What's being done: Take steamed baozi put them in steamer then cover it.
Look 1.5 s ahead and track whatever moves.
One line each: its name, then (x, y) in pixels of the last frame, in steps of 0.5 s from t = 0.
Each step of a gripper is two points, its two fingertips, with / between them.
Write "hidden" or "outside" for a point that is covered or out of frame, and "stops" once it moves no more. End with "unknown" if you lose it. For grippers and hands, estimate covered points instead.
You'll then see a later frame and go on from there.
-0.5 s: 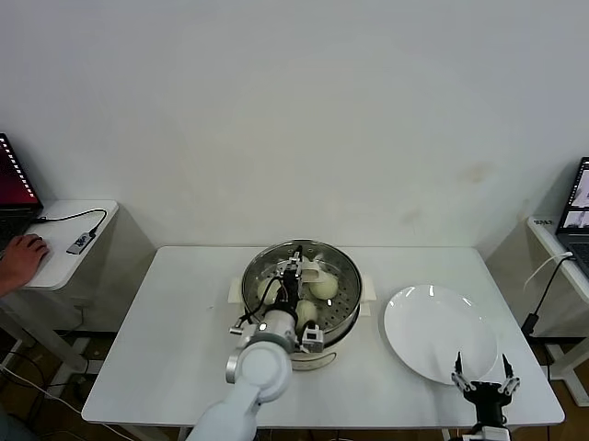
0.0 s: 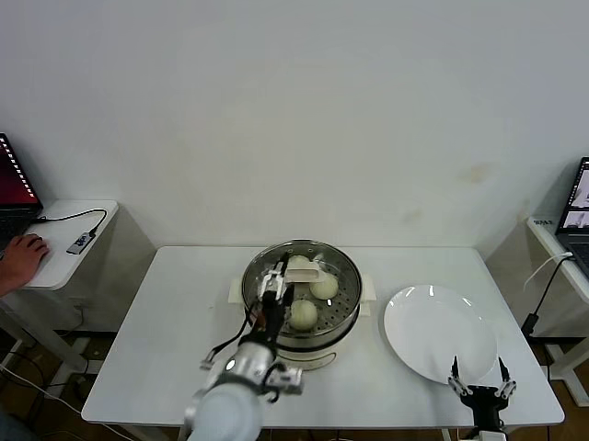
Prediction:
robot's left gripper: (294, 254)/(299, 281) (222, 287)/(254, 312) (165, 351)/(207, 356) (152, 381)/(193, 380)
robot's right gripper: (505, 363)/(462, 360) (493, 360)/(452, 359) (466, 369)/(426, 375) (445, 383)/(407, 392)

